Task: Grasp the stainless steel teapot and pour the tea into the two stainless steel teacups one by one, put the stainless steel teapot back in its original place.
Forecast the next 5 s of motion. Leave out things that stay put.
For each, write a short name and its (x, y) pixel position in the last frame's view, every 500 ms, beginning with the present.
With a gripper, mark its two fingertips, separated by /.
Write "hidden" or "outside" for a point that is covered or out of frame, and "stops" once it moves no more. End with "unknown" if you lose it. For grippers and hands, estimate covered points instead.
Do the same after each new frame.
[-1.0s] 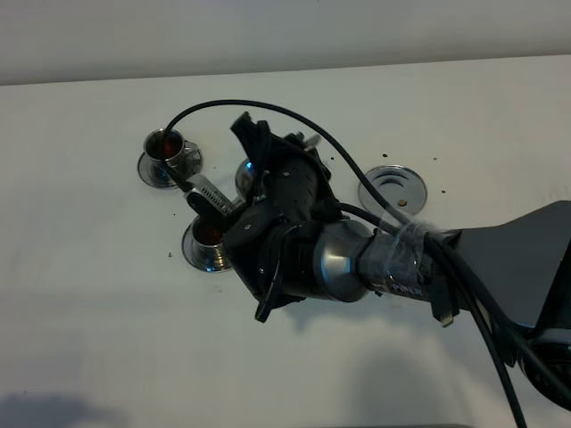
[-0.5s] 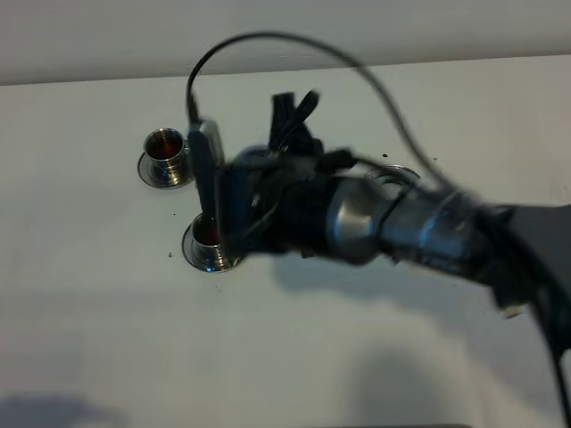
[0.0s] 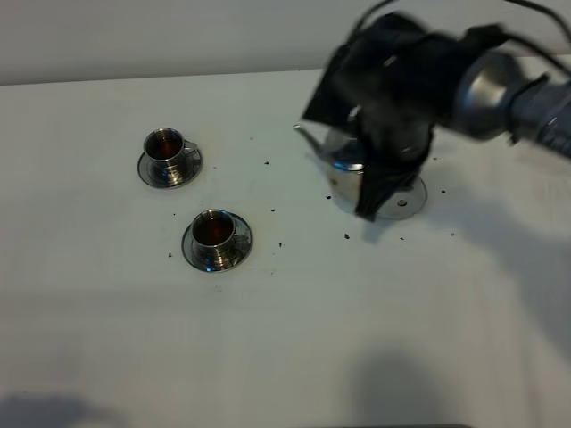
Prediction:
stainless steel teapot: (360, 164) (390, 160) (401, 159) (396, 170) stops
black robot gripper: (393, 188)/(405, 178) (423, 186)/(436, 176) (433, 187)/(445, 178) (428, 198)/(440, 188) (427, 197)/(440, 187) (426, 198)/(440, 189) (425, 200)/(439, 191) (429, 200)/(449, 195) (442, 200)/(471, 201) (455, 200)/(493, 207) outside

